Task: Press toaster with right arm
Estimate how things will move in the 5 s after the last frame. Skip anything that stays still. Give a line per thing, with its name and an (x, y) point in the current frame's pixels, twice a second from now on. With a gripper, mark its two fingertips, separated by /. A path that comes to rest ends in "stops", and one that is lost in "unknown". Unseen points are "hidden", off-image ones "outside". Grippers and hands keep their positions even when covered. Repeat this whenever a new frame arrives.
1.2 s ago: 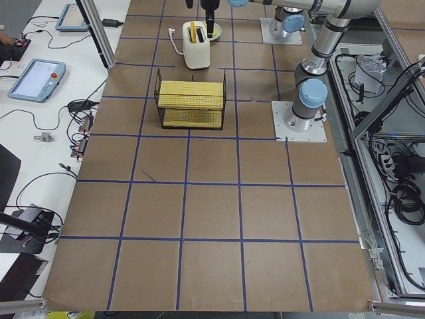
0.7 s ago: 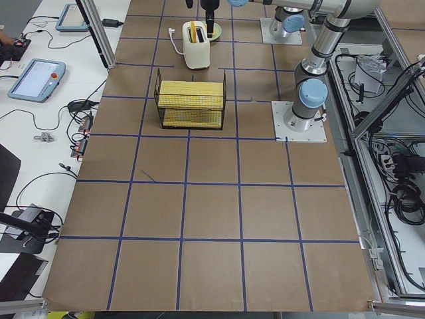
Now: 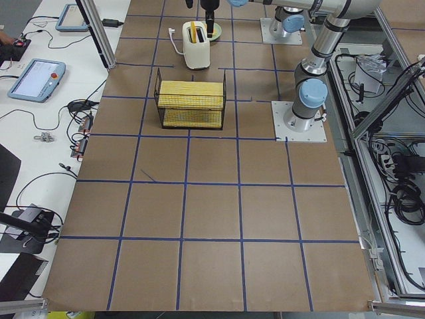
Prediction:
left gripper: (189, 8)/(191, 8) (189, 8)/(191, 8) (189, 8)/(191, 8) (189, 8)/(191, 8) (189, 12)/(191, 12) (190, 15)/(191, 15) (190, 18)/(192, 18) (190, 22)/(192, 22) (190, 24)/(191, 24) (189, 27)/(191, 27) (189, 28)/(191, 28)

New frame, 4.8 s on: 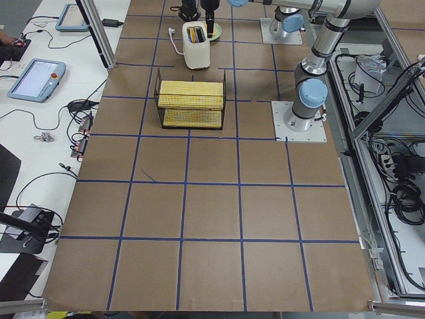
left gripper: (189, 29)/(191, 29) (189, 28)/(191, 28) (189, 28)/(191, 28) (189, 27)/(191, 27) (189, 20)/(191, 20) (189, 13)/(191, 13) (189, 8)/(191, 8) stops

